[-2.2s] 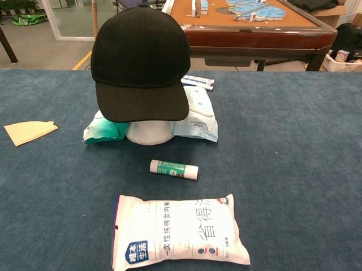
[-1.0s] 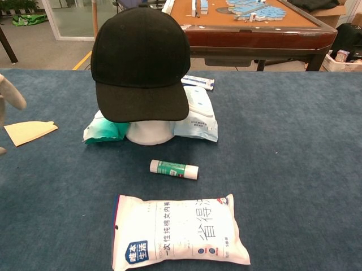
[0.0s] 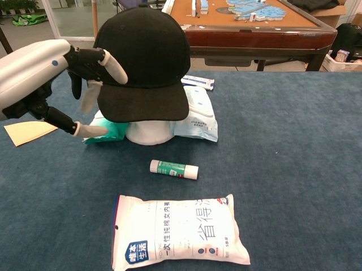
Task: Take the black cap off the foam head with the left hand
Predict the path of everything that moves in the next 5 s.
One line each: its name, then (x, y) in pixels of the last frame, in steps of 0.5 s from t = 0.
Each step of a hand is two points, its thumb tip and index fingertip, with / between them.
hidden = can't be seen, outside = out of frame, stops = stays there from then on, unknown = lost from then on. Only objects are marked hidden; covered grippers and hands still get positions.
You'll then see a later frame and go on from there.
black baseball cap: (141, 66) (141, 66) (141, 68) (140, 67) (140, 67) (141, 66) (141, 63) (141, 59) (140, 54) (141, 47) (140, 41)
left robot hand: (107, 131)/(125, 82) (127, 133)/(144, 86) (145, 135)/(160, 89) (148, 130)/(161, 81) (151, 133)/(164, 85) (151, 129)/(164, 79) (151, 118)/(160, 67) (150, 110)/(157, 61) (148, 100)/(150, 69) (141, 84)/(144, 74) (137, 75)/(138, 67)

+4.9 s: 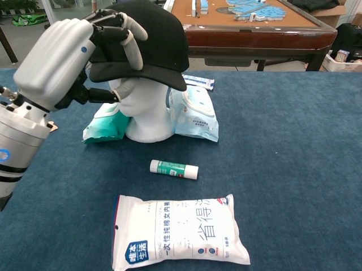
black baseball cap: (140, 43) (140, 37) (141, 32) (138, 29) (136, 27) (136, 23) (133, 19) (116, 22) (80, 31) (46, 41) (26, 55)
left robot hand: (137, 78)/(139, 69) (135, 57)/(135, 49) (132, 32)/(132, 24) (125, 11)/(125, 5) (117, 0)/(118, 0) (115, 0)/(116, 0) outside outside outside (33, 4)/(35, 1) (8, 10)/(11, 2)

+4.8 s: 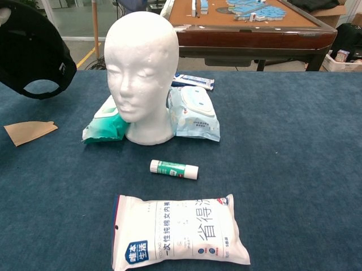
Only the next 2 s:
black baseball cap: (28, 47) (24, 67) (16, 93) (11, 126) (10, 133)

